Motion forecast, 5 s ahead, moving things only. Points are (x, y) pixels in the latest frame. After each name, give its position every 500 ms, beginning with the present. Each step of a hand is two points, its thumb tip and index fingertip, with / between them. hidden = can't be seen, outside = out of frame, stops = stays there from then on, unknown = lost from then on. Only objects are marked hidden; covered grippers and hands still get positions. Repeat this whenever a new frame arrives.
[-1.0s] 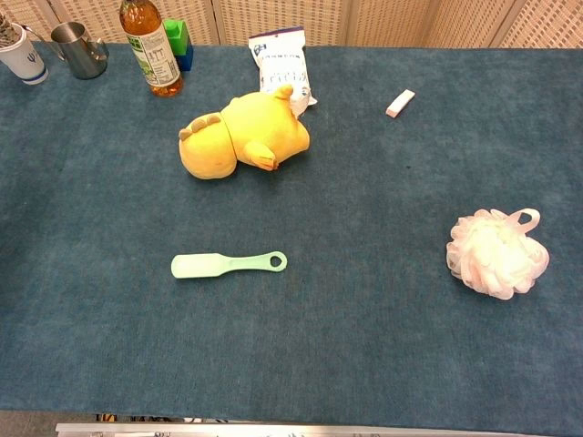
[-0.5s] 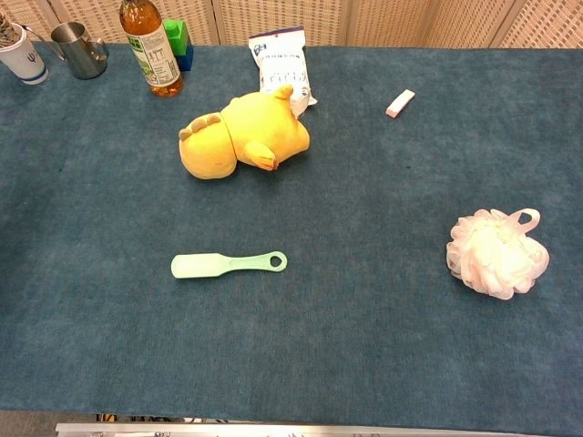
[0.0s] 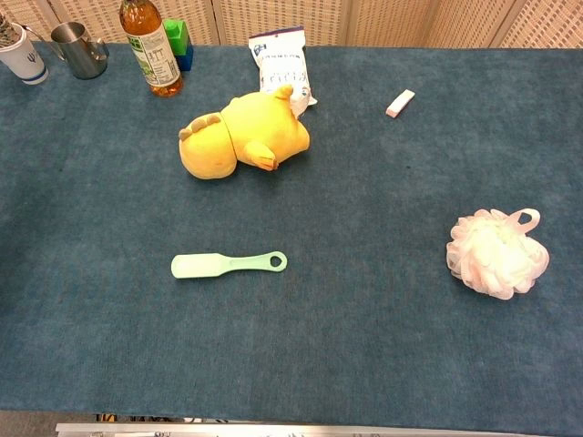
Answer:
left robot hand: outside (79, 202)/(93, 108) (130, 153)/(143, 97) (174, 115)/(183, 88) (211, 115)/(212, 90) (224, 122)/(221, 94) (231, 129)/(227, 98) (236, 125)/(231, 93) (247, 129)/(240, 96) (241, 126)/(235, 92) (235, 121)/(227, 89)

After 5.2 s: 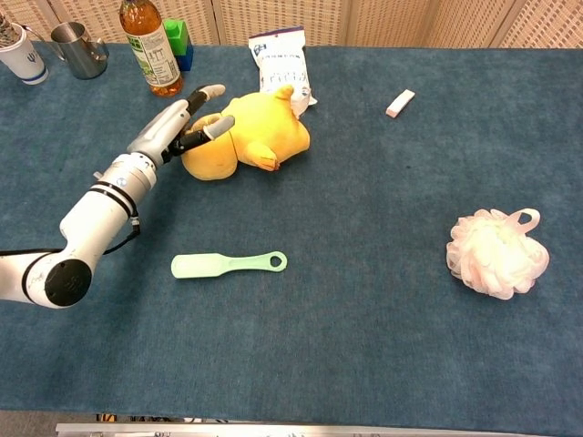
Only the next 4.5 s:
yellow plush toy: (246, 136) (251, 143) (244, 131) (247, 139) (251, 144) (250, 147) (245, 137) stops
left robot hand: (233, 119)/(224, 88) (242, 137)/(233, 101) (232, 120)/(229, 87) (230, 112)/(219, 85) (241, 130)/(232, 99) (223, 130)/(222, 93) (157, 118)/(155, 76) (70, 127)/(56, 68) (10, 179)/(0, 118) outside

